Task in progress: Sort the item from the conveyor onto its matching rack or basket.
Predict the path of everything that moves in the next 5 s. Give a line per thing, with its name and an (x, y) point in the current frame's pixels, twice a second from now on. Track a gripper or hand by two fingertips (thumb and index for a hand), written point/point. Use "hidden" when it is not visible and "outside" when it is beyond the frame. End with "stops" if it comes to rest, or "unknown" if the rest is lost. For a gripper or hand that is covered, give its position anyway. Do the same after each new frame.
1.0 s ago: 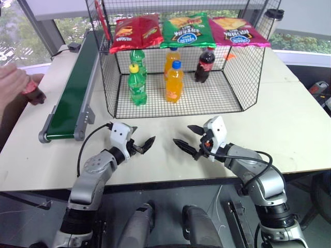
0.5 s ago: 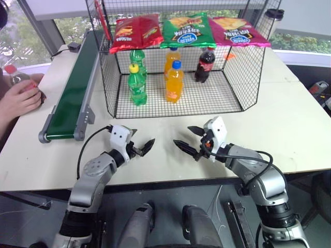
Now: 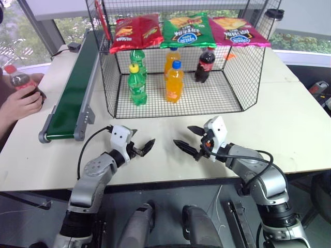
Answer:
cola bottle with red cap: (26, 86) (24, 74) (63, 48) (75, 44) (71, 56) (62, 73) (52, 94) (72, 105) (113, 107) (154, 115) (178, 120)
left gripper: (138, 130)/(155, 138) (138, 130)/(155, 138) (118, 109)/(140, 118) (78, 106)/(105, 111) (43, 117)/(72, 116) (42, 119)/(71, 116) (45, 118)/(73, 115) (69, 120)/(94, 119) (108, 121)/(131, 126) (147, 127)/(169, 137) (171, 130)/(188, 143)
right gripper: (187, 127)/(173, 140) (187, 127)/(173, 140) (178, 113)/(166, 130) (171, 113)/(161, 133) (165, 120)/(158, 144) (166, 121)/(158, 144) (167, 122)/(159, 145) (170, 116)/(161, 138) (175, 106)/(164, 127) (180, 97)/(167, 116) (180, 92)/(167, 111)
human hand on the left: (35, 87)/(40, 93) (28, 71)/(36, 74) (61, 45)/(71, 44) outside outside outside outside outside outside outside outside

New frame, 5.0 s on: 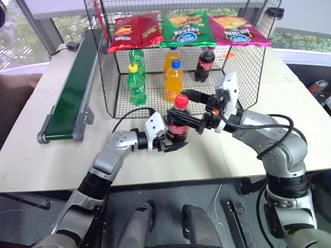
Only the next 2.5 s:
cola bottle with red cap: (178, 120) (182, 117) (180, 110) (208, 91) (210, 87) (210, 85)
left gripper: (171, 130)/(188, 143) (174, 128)/(192, 139) (172, 109)/(186, 128) (147, 109)/(164, 122) (141, 112)/(160, 123) (140, 111)/(159, 123)
right gripper: (180, 92)/(167, 111) (176, 92)/(169, 101) (179, 86)/(172, 94) (211, 69)/(202, 73) (214, 65)/(206, 69) (214, 63)/(201, 66)

